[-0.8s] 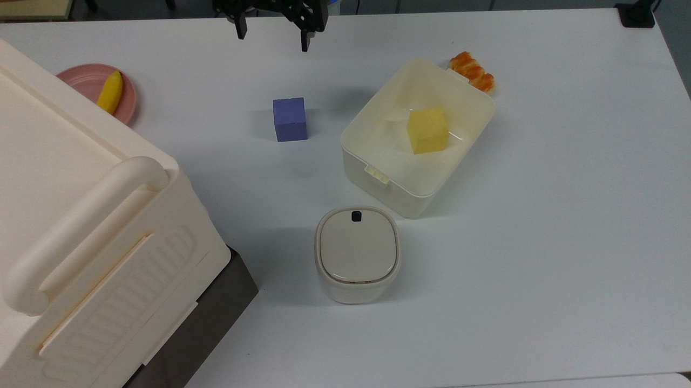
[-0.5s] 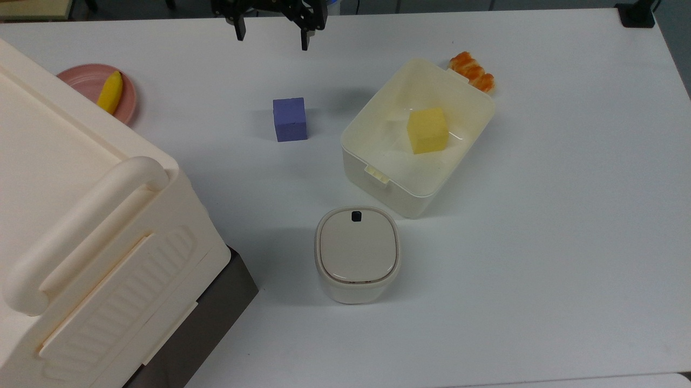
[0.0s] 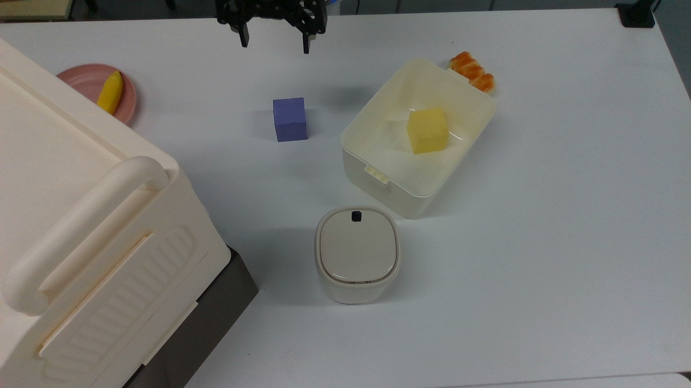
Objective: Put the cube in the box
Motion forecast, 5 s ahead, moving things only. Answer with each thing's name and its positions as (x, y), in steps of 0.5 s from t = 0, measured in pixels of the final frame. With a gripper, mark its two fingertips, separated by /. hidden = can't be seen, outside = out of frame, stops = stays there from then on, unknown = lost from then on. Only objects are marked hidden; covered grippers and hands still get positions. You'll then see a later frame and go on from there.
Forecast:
purple cube: (289, 120) (289, 120) (289, 120) (289, 120) (289, 120) (289, 120) (290, 122) (284, 118) (306, 103) (368, 93) (398, 119)
gripper: (248, 43)/(304, 49) (250, 63)/(301, 64) (249, 86)/(296, 86) (255, 97)/(301, 94) (268, 109)/(312, 104) (270, 114)/(313, 108) (276, 117)/(302, 113) (269, 120)/(296, 117) (273, 92)/(306, 91) (358, 90)/(388, 84) (377, 91)/(419, 80)

